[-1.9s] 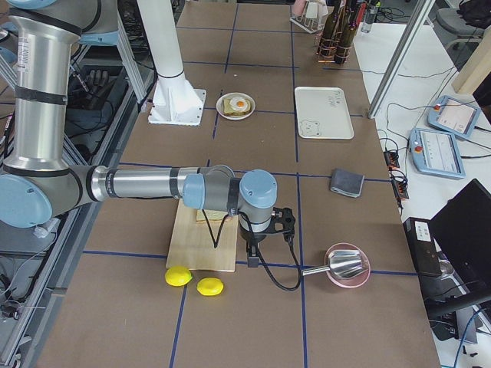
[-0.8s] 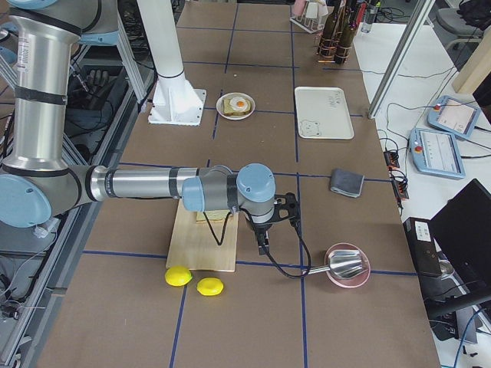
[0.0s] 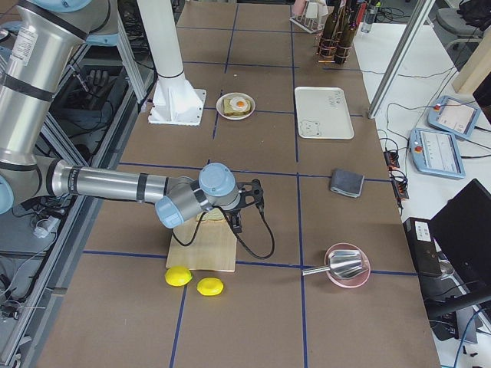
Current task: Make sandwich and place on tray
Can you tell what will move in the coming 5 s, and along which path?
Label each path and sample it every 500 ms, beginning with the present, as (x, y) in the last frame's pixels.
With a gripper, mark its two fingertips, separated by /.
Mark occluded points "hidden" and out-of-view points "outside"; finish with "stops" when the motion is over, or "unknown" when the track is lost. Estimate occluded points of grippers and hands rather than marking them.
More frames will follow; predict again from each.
plain bread slice: (214, 212) (214, 212) (214, 212) (214, 212) (214, 212) (214, 212) (214, 212) (216, 206) (217, 201) (228, 185) (243, 146)
robot's right gripper: (236, 202)/(239, 226) (224, 198)/(226, 221) (220, 202)/(221, 221) (220, 206)/(221, 222) (222, 209)/(223, 222) (221, 210)/(222, 222) (222, 213)/(223, 222) (223, 214)/(223, 215) (223, 204)/(224, 205) (235, 184)/(235, 185) (254, 150)/(254, 151)

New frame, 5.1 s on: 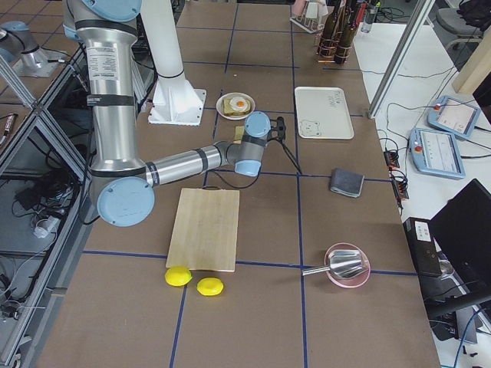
plain bread slice: (248, 134) (244, 121) (239, 108) (237, 102) stops
robot's left gripper: outside outside outside outside outside outside outside outside outside (281, 22)/(274, 23) (263, 56)/(259, 59)
robot's right gripper: (258, 137)/(258, 138) (257, 103)/(257, 104) (243, 98)/(243, 98) (240, 104)/(240, 105) (243, 105)/(243, 107) (260, 104)/(260, 116) (283, 115)/(285, 131) (290, 153)/(298, 171) (272, 209)/(281, 231) (251, 233)/(257, 259) (250, 234)/(256, 260)

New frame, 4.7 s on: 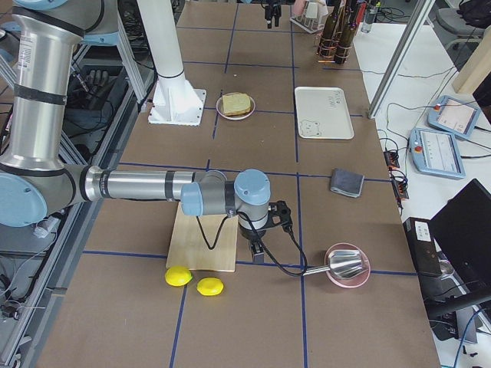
plain bread slice: (236, 103) (236, 103) (236, 103) (236, 103) (237, 103) (238, 103) (248, 99) (277, 96) (311, 96) (324, 103) (329, 107)
round white plate: (236, 106) (236, 106) (236, 106) (236, 106) (236, 106) (237, 107) (248, 102) (277, 98) (311, 97) (324, 104) (329, 107)
bread slice with fried egg: (236, 106) (236, 106) (236, 106) (236, 106) (237, 106) (238, 107) (249, 102) (278, 99) (312, 99) (324, 106) (329, 110)
robot's left gripper: (273, 37)/(267, 39) (257, 69)/(255, 73) (250, 87)/(250, 90) (244, 92)/(243, 94) (240, 95)/(240, 96) (239, 95)/(239, 96) (245, 91)/(245, 91) (280, 82)/(280, 83) (318, 83)/(318, 84) (328, 90)/(328, 91) (331, 88)/(331, 91)

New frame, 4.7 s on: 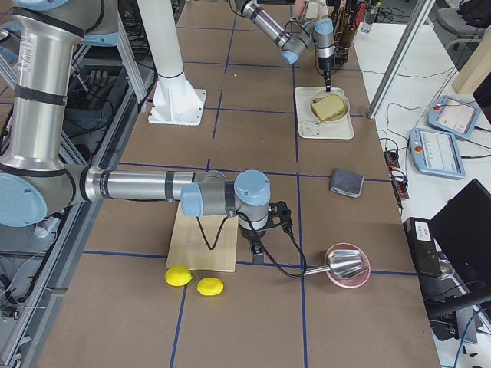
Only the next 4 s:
robot's left gripper: (329, 91)/(330, 92) (330, 81)/(330, 87) (309, 56)/(306, 63) (300, 19)/(294, 28) outside/(280, 4) outside outside stops

